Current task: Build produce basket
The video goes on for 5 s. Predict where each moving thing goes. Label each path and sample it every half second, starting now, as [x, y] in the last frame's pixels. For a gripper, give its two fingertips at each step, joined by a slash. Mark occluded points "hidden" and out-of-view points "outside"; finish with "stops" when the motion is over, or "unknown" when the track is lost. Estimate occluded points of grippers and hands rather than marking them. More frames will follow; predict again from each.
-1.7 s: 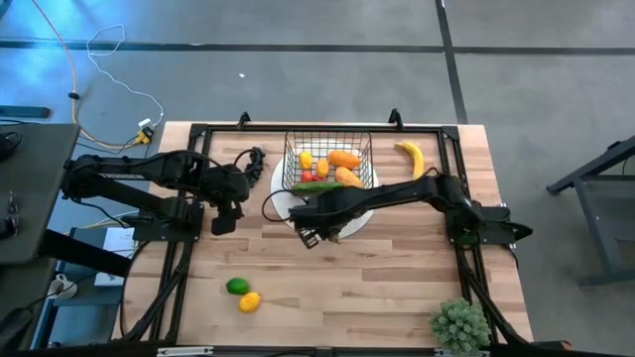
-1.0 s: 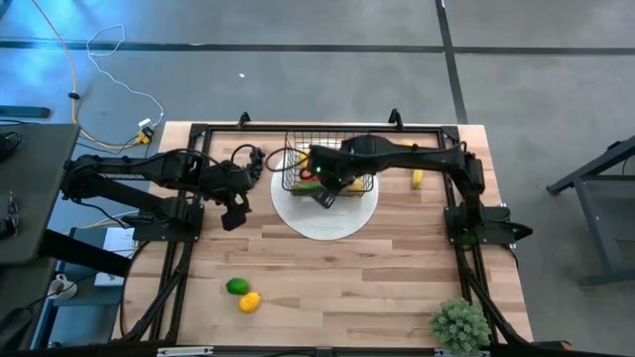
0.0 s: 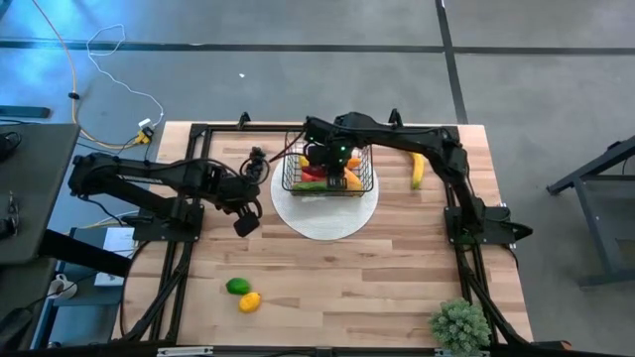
green lime: [237, 287] [237, 287] [237, 287] [237, 287] hidden hidden hidden hidden hidden [282, 200] [293, 164]
robot's left gripper: [247, 203]/[257, 222] [244, 219]/[254, 238] [238, 238]/[243, 261] [238, 258]/[236, 284] [238, 271]/[231, 297] [241, 275]/[235, 298] [239, 278]/[235, 291] [241, 274]/[240, 285] [259, 242]/[261, 252] [282, 198]/[286, 206] [295, 148]/[301, 156]
robot's right gripper: [328, 176]/[328, 172] [329, 184]/[328, 179] [330, 186]/[330, 174] [321, 170]/[326, 158] [327, 176]/[334, 164] [328, 188]/[335, 175] [331, 188]/[338, 175] [337, 170]/[344, 157] [362, 124]/[371, 111] [386, 95]/[396, 83] [388, 86]/[400, 76]

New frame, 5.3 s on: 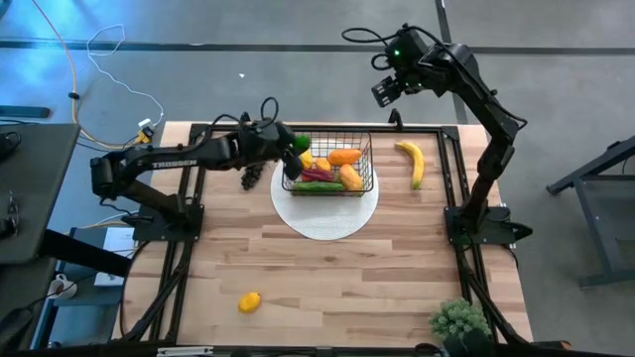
green lime: [301, 143] [305, 147] [308, 161] stops
robot's left gripper: [300, 140]/[305, 148] [304, 147]/[308, 154] [304, 150]/[310, 161] [303, 146]/[310, 159] [308, 132]/[316, 146] [305, 119]/[314, 132] [301, 114]/[311, 126] stops
robot's right gripper: [388, 87]/[402, 79] [399, 82]/[414, 78] [392, 88]/[406, 84] [394, 98]/[407, 92] [408, 130]/[420, 123] [410, 143]/[421, 137] [405, 141]/[416, 136] [404, 142]/[415, 137] [405, 143]/[416, 138] [408, 148]/[421, 145] [413, 167]/[426, 165]

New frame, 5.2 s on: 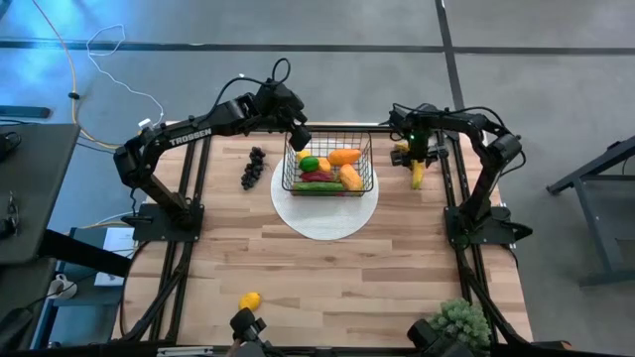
yellow banana: [415, 162] [417, 163] [408, 146] [384, 136] [361, 146] [354, 152] [350, 156] [350, 159] stops
robot's left gripper: [302, 114]/[311, 127] [301, 114]/[310, 128] [293, 112]/[302, 126] [287, 107]/[297, 119] [288, 107]/[298, 119] [287, 107]/[297, 120] [287, 109]/[297, 121] [287, 108]/[297, 121] [287, 108]/[297, 121] [287, 108]/[297, 121] [276, 116]/[285, 129]
robot's right gripper: [412, 170]/[425, 168] [417, 172]/[424, 171] [411, 159]/[417, 159] [380, 140]/[384, 141] [360, 152]/[365, 154] [354, 151]/[359, 151] [350, 163]/[355, 164] [350, 166]/[358, 167] [350, 166]/[358, 168] [349, 164]/[361, 167] [340, 145]/[352, 144]

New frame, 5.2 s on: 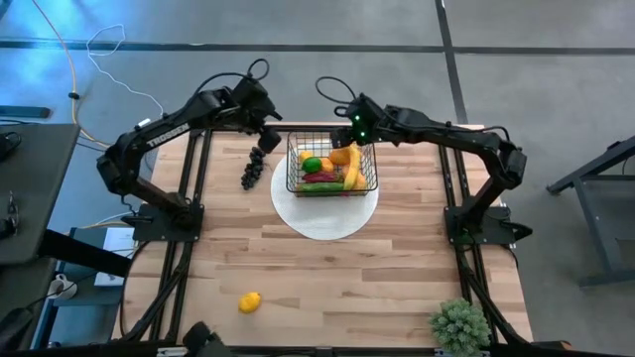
robot's left gripper: [266, 123]/[276, 135] [248, 161]/[260, 173] [248, 211]/[258, 225] [244, 243]/[252, 260] [246, 266]/[255, 283] [245, 283]/[254, 300] [247, 291]/[256, 308] [245, 296]/[252, 311] [254, 291]/[257, 300] [281, 247]/[286, 254] [293, 182]/[299, 188]
robot's right gripper: [338, 137]/[349, 135] [344, 136]/[354, 131] [348, 142]/[357, 135] [348, 150]/[357, 141] [346, 164]/[355, 155] [350, 177]/[358, 167] [349, 181]/[358, 171] [350, 181]/[358, 172] [351, 178]/[360, 168] [351, 153]/[359, 143] [355, 133]/[364, 123]

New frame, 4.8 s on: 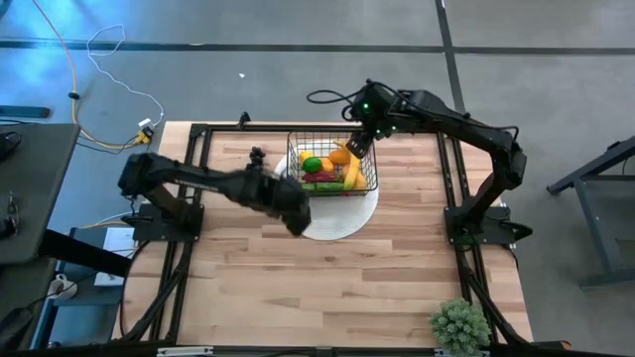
dark grape bunch: [253, 169] [253, 169] [253, 169] [253, 169] [253, 169] [253, 169] [253, 169] [253, 169] [253, 169] [255, 163] [258, 145]
robot's left gripper: [289, 208]/[295, 214] [303, 157]/[309, 163] [301, 138]/[306, 145] [303, 144]/[308, 151] [300, 141]/[308, 153] [278, 133]/[288, 144] [253, 146]/[265, 154] [246, 159]/[258, 165] [247, 168]/[259, 173] [253, 169]/[256, 171] [262, 153]/[262, 153]
robot's right gripper: [352, 139]/[361, 129] [356, 123]/[367, 114] [357, 117]/[369, 110] [357, 115]/[369, 110] [357, 115]/[369, 110] [357, 115]/[369, 110] [360, 111]/[373, 106] [365, 105]/[378, 101] stops

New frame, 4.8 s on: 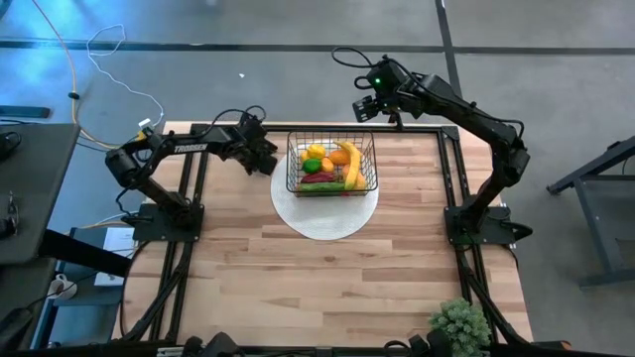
dark grape bunch: [256, 159] [262, 125] [284, 108] [308, 129] [319, 148] [319, 153] [325, 159] [335, 173] stops
robot's left gripper: [258, 163]/[259, 163] [267, 129]/[267, 129] [290, 112]/[291, 113] [315, 134]/[316, 134] [323, 152]/[323, 153] [317, 151]/[319, 153] [315, 148]/[320, 155] [308, 137]/[315, 145] [296, 126]/[302, 135] [284, 159]/[288, 167] [267, 182]/[268, 189]
robot's right gripper: [367, 105]/[379, 100] [367, 105]/[379, 100] [367, 105]/[379, 100] [366, 104]/[379, 99] [367, 105]/[379, 100] [367, 106]/[380, 101] [368, 106]/[380, 102] [368, 106]/[380, 102] [368, 106]/[380, 102] [357, 117]/[369, 110] [343, 135]/[353, 127]

